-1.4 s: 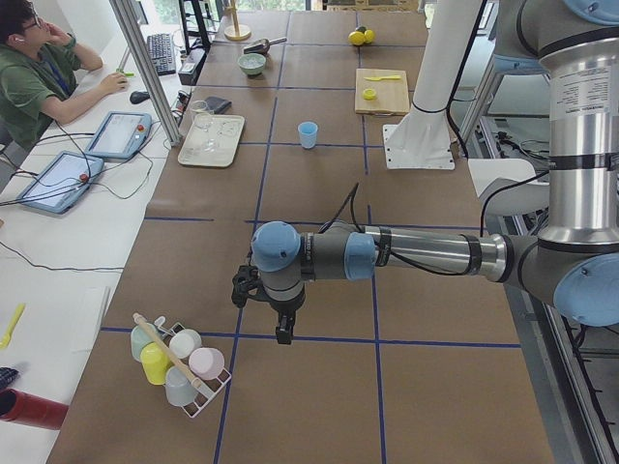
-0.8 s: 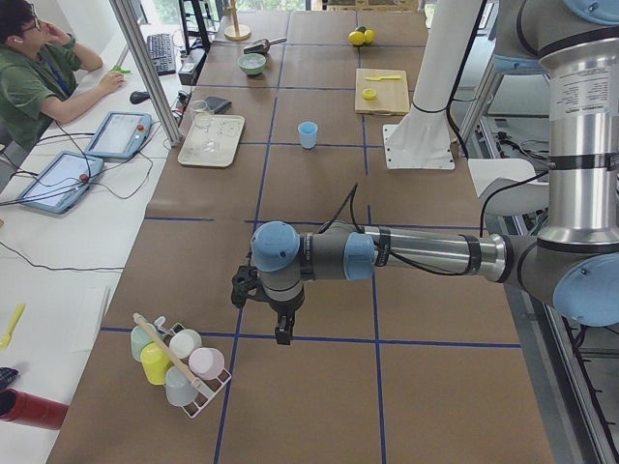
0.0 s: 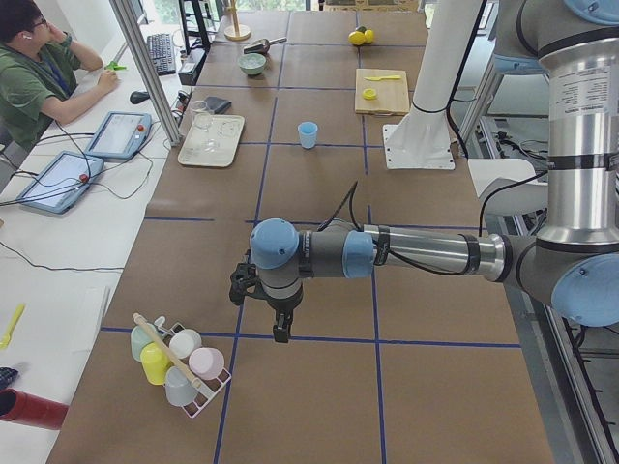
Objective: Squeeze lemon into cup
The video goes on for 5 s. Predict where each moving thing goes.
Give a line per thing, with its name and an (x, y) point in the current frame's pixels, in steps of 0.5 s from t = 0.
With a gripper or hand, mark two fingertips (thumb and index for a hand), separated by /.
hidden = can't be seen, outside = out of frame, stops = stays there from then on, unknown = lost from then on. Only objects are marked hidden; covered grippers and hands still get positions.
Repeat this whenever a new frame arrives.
robot's right gripper: (320, 10)/(319, 3) (312, 6)/outside (309, 19)/(304, 10) (319, 47)/(315, 38) (342, 73)/(340, 64) (360, 89)/(359, 79) (368, 93)/(367, 83) (367, 96)/(366, 85) stops

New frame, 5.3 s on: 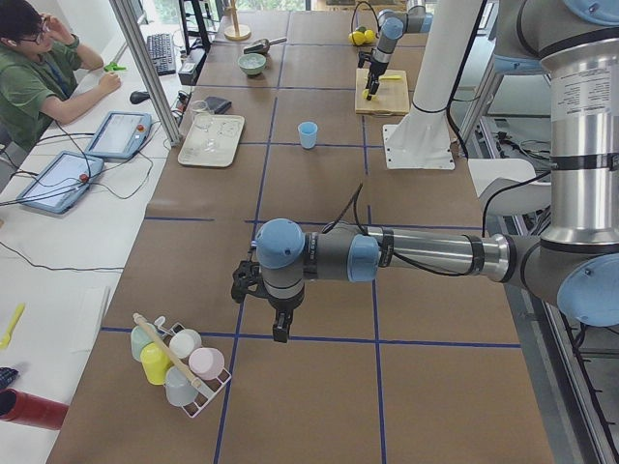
yellow lemon slice: (368, 94) (368, 93) (368, 91) (367, 83) (362, 81) (350, 86) (338, 94) (326, 104) (314, 115) (308, 121) hidden
robot's right gripper: (367, 98)/(366, 89) (367, 98)/(366, 90) (366, 96)/(366, 90) (366, 88)/(365, 85) (362, 80)/(362, 77) (350, 85)/(351, 81) (327, 95)/(328, 91) (304, 108)/(306, 104) (303, 119)/(304, 114) (304, 122)/(305, 118) (304, 126)/(306, 113)

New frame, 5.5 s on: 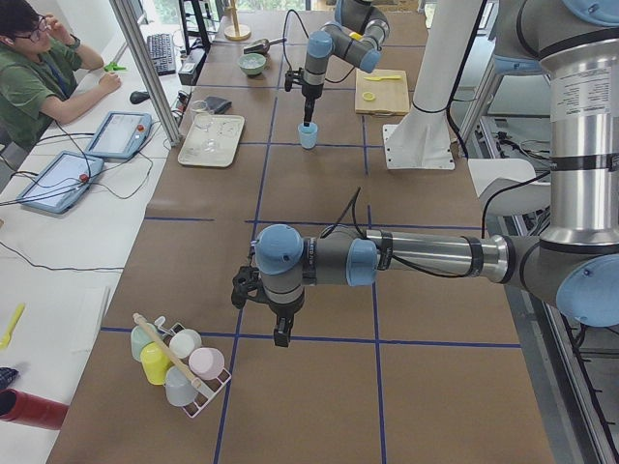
robot's left gripper: (286, 339)/(293, 304) (284, 337)/(291, 302) (280, 332)/(289, 297) (273, 327)/(284, 293) (255, 313)/(271, 281) (229, 290)/(252, 263) (238, 259)/(257, 233) (251, 242)/(262, 218) (258, 242)/(264, 226) (263, 252)/(269, 237) (265, 250)/(269, 240)
robot's right gripper: (304, 124)/(306, 109) (289, 101)/(288, 87) (277, 58)/(274, 46) (289, 27)/(286, 15) (308, 6)/outside (316, 2)/outside (319, 2)/outside stops

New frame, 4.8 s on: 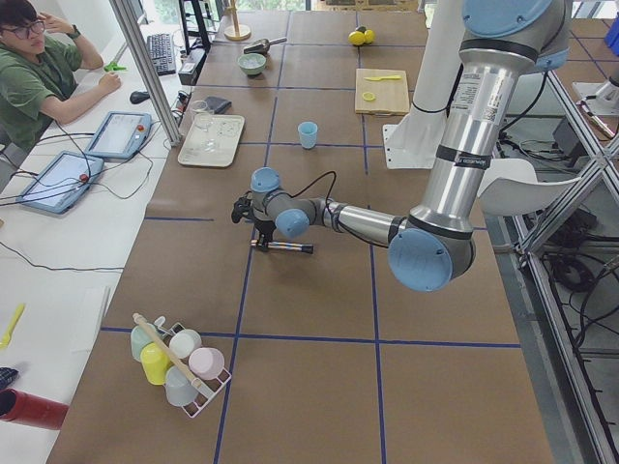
steel muddler with black tip: (282, 246) (278, 236) (275, 225) (272, 188) (271, 145) (269, 102) (289, 95) (303, 93) (304, 101) (305, 109) (305, 117)
robot's left gripper: (264, 252)/(269, 239) (261, 243)/(264, 237) (256, 227)/(259, 221) (242, 181)/(247, 177) (231, 131)/(238, 128) (260, 87)/(267, 85) (285, 74)/(293, 73) (298, 78)/(306, 77) (299, 87)/(306, 85) (299, 94)/(306, 92) (301, 103)/(307, 101)

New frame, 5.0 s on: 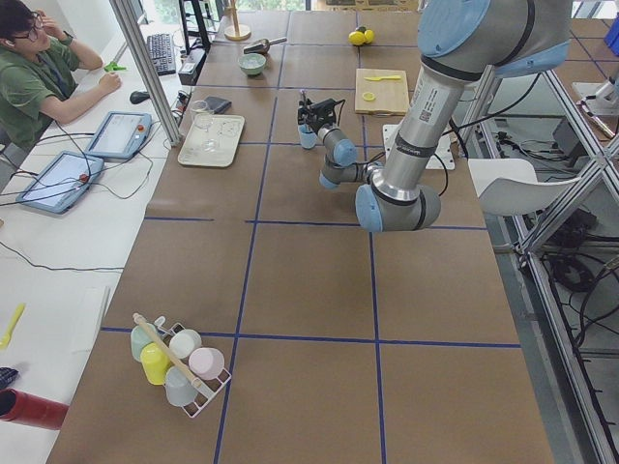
steel muddler with black tip: (306, 117) (298, 109) (290, 100) (283, 92) (276, 123) (269, 156) (263, 188) (268, 210) (281, 220) (294, 226) (296, 229)
robot's left gripper: (301, 103)/(307, 101) (302, 102)/(308, 100) (294, 84)/(301, 82) (276, 76)/(283, 74) (252, 97)/(259, 95) (237, 129)/(243, 126) (237, 178)/(243, 173) (248, 213)/(252, 208) (259, 227)/(261, 221) (277, 232)/(278, 226) (280, 236)/(281, 230)

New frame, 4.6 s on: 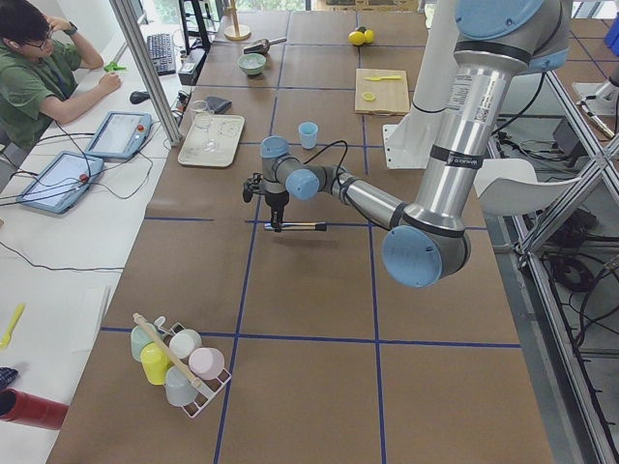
hand on the left: (48, 27)/(41, 16) (48, 27)/(41, 16) (48, 27)/(41, 16) (48, 27)/(41, 16) (49, 26)/(41, 15) (49, 25)/(41, 14) (48, 25)/(38, 14) (46, 24)/(35, 13) (43, 22)/(32, 12) (38, 20)/(26, 9) (33, 18)/(21, 6)
robot's left gripper: (278, 232)/(279, 226) (279, 236)/(281, 231) (276, 235)/(281, 219) (246, 233)/(259, 215) (223, 286)/(243, 263) (273, 343)/(283, 310) (281, 344)/(289, 309) (282, 344)/(290, 310) (282, 343)/(289, 309) stops

